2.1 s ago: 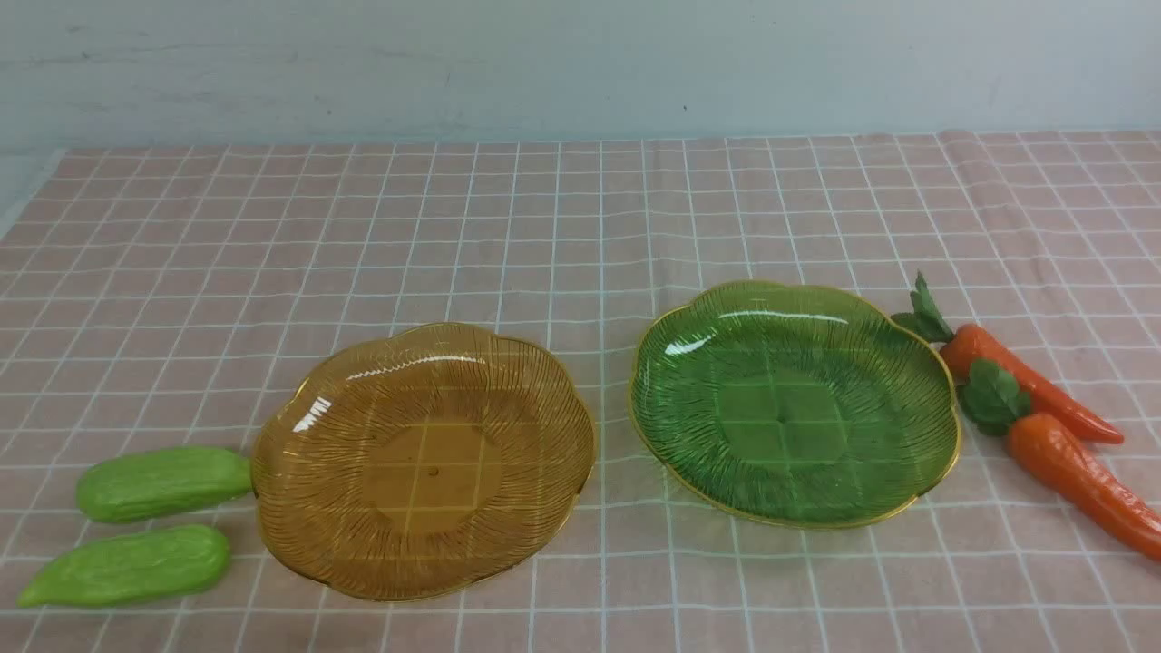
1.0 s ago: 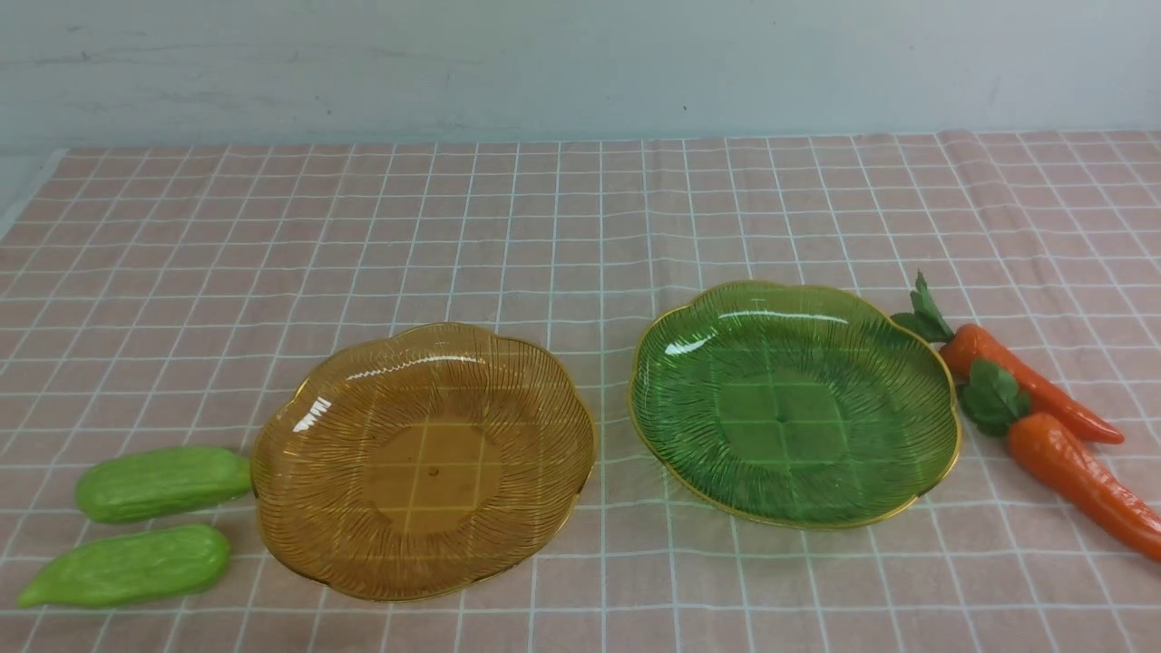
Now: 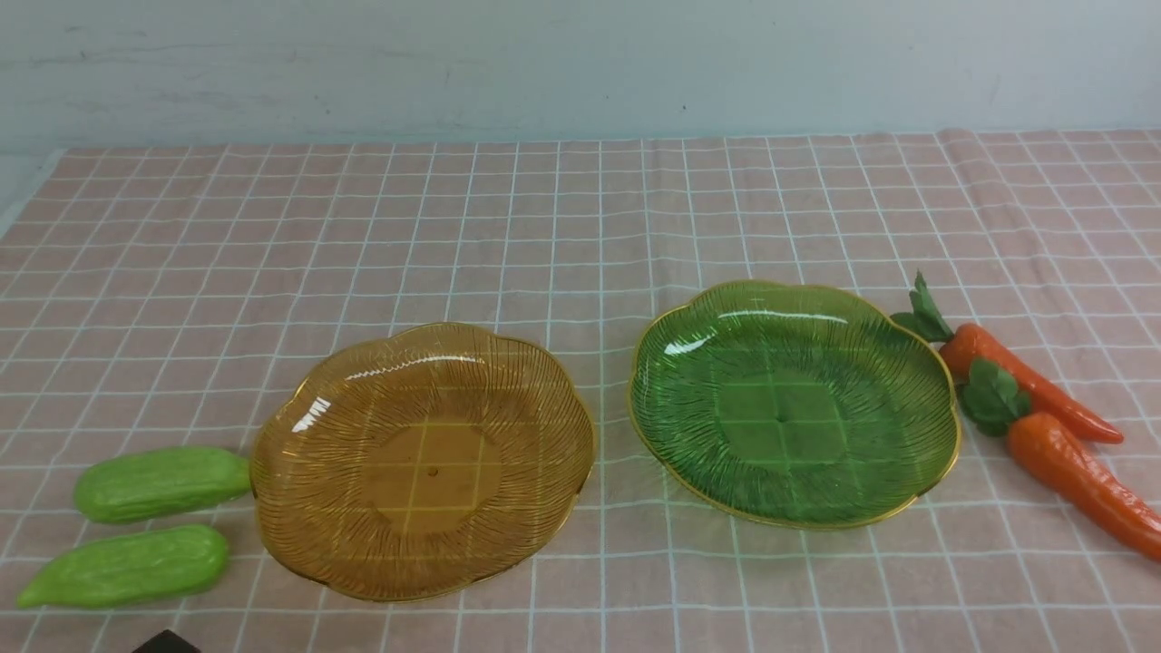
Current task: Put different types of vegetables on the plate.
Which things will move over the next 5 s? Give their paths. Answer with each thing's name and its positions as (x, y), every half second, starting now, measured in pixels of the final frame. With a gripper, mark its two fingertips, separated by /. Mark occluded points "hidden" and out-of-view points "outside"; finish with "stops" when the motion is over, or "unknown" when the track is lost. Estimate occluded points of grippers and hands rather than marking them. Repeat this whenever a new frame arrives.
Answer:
orange carrot: (1072, 466) (1072, 466) (1072, 466) (1080, 469) (1023, 458) (919, 436) (816, 413) (775, 404) stops
orange carrot: (1005, 370) (1005, 370) (1005, 370) (1005, 370) (1008, 366) (1014, 360) (1019, 354) (967, 359) (878, 370) (845, 374) (837, 375)
robot's left gripper: outside outside outside outside outside outside outside outside outside/(188, 631) (97, 559)/(189, 566) (121, 531)/(210, 577)
robot's right gripper: outside outside (1132, 493)/outside (1066, 497)/(1141, 475) (994, 381)/(1031, 379) (878, 336)/(963, 314) (990, 379)/(1041, 342) (861, 322)/(898, 320) (804, 368)/(885, 348) (815, 347)/(888, 331) (816, 346)/(887, 331)

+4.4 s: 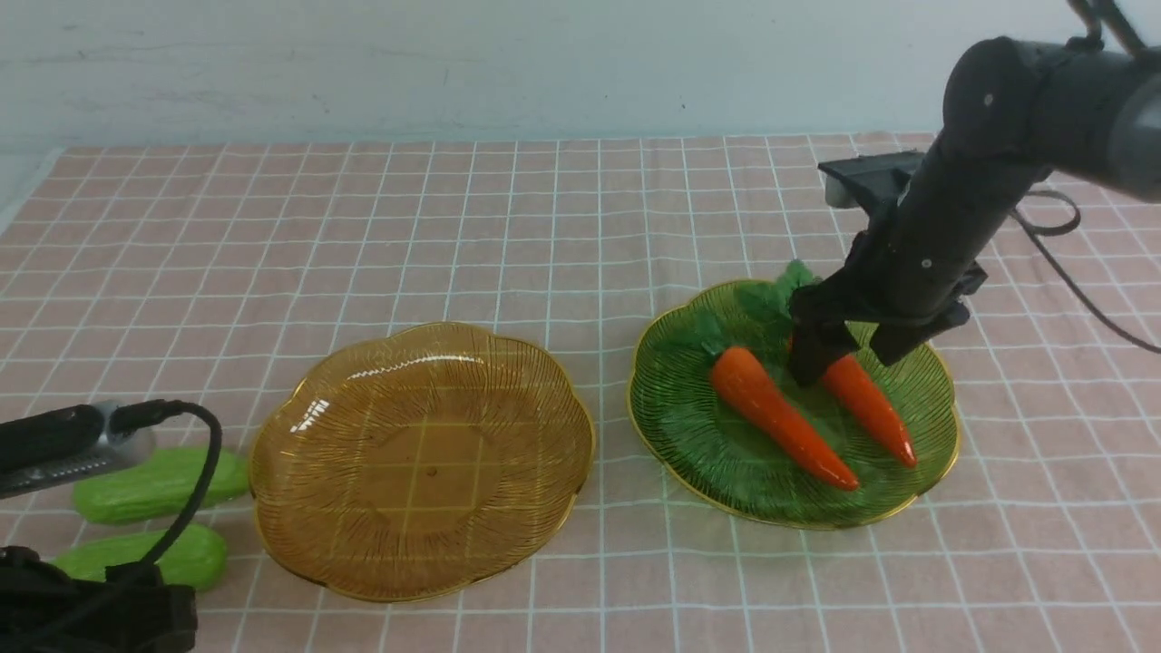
green cucumber: (131, 568) (128, 559) (126, 550) (123, 541) (103, 553) (94, 606) (87, 608) (73, 579) (120, 529) (364, 440) (406, 446)
orange carrot: (847, 374) (839, 375) (830, 376) stops
robot's left gripper: (94, 571)/(188, 573) (108, 537)/(209, 569) (159, 529)/(220, 566) (140, 565)/(144, 567) (49, 555)/(125, 575) (81, 590)/(165, 622) (80, 605)/(129, 621) (219, 406)/(268, 400) (383, 424)/(454, 401) (236, 343)/(282, 355) (160, 457)/(185, 475)
robot's right gripper: (813, 347)/(889, 330) (816, 346)/(887, 331) (816, 346)/(887, 331) (816, 346)/(887, 331) (816, 346)/(887, 331) (809, 346)/(880, 332) (809, 346)/(880, 332) (839, 309)/(888, 299) (984, 423)/(984, 423) (999, 463)/(999, 463) (986, 464)/(986, 464)

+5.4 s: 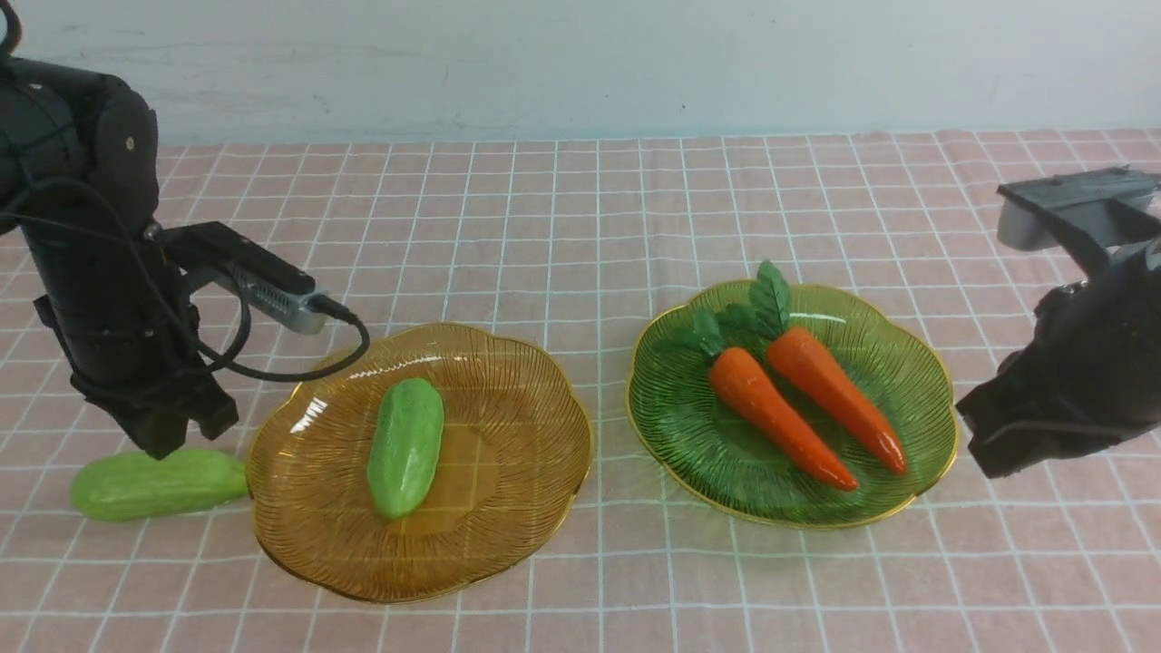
green cucumber: (163, 483) (133, 484) (120, 429) (252, 443) (327, 460) stops
robot's left gripper: (147, 480)/(201, 533) (138, 403)/(179, 423) (300, 433)/(354, 426) (310, 372)/(371, 363) (342, 328)/(342, 328) (334, 265)/(334, 265) (295, 200)/(295, 200) (277, 162)/(277, 162) (116, 133)/(116, 133) outside (31, 404)/(31, 404)
robot's right gripper: (983, 464)/(983, 464) (981, 463)/(981, 463) (1031, 448)/(1031, 448) outside outside outside outside outside outside outside outside

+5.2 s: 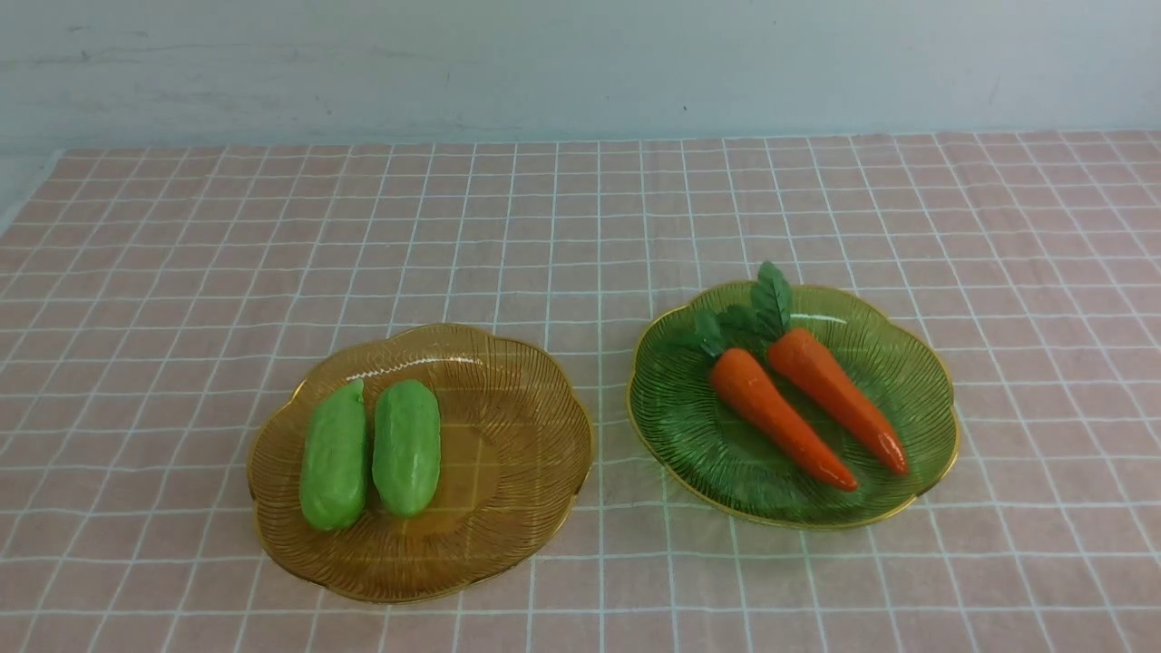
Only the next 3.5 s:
robot's left gripper: (40, 414)/(40, 414) (100, 509)/(100, 509) (88, 644)/(88, 644) outside stops

